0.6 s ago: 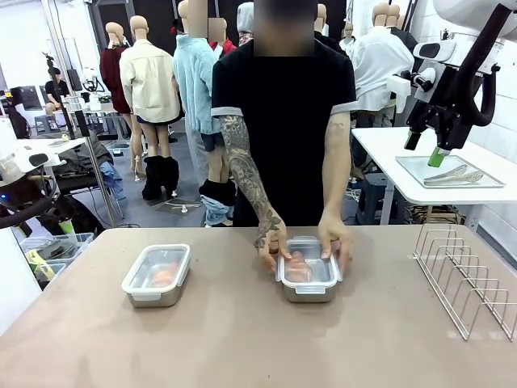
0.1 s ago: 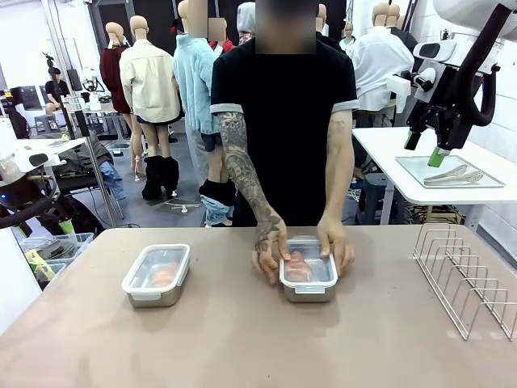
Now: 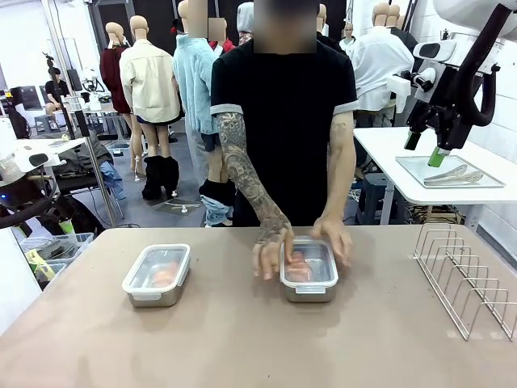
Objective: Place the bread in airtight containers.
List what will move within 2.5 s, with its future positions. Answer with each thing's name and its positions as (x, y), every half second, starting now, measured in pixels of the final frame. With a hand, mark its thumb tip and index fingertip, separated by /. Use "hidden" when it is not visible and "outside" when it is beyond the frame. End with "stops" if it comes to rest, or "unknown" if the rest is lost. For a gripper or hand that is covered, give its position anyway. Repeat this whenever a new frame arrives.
hand on the left: (289, 260)/(277, 271) (313, 271)/(306, 288) (275, 235)/(268, 252) (217, 219)/(211, 231) (200, 225)/(196, 236) (200, 224)/(196, 235)
hand on the right: (313, 236)/(340, 259) (310, 242)/(323, 254) (311, 226)/(323, 229) (303, 222)/(312, 228) (295, 228)/(301, 238) (294, 229)/(300, 238)

